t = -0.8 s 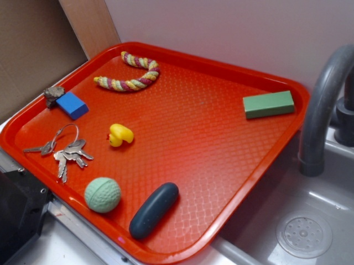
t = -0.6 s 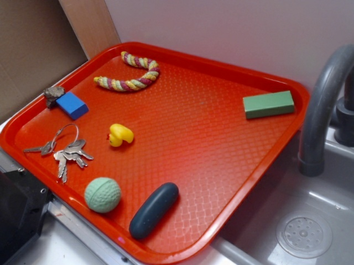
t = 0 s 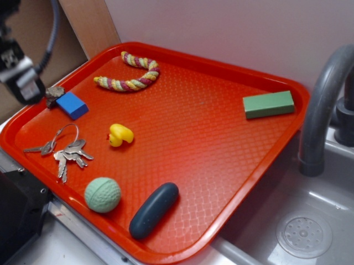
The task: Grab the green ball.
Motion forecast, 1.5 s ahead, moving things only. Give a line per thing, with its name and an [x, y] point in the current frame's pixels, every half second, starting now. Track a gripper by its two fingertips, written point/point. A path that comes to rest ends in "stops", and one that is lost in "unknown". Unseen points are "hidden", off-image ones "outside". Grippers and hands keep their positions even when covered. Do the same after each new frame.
green dimpled ball: [103, 195] [103, 195] [103, 189] [77, 178]
black robot gripper: [33, 102]/[11, 61] [85, 185]/[71, 138] [111, 212]/[96, 168] [91, 205]/[77, 166]

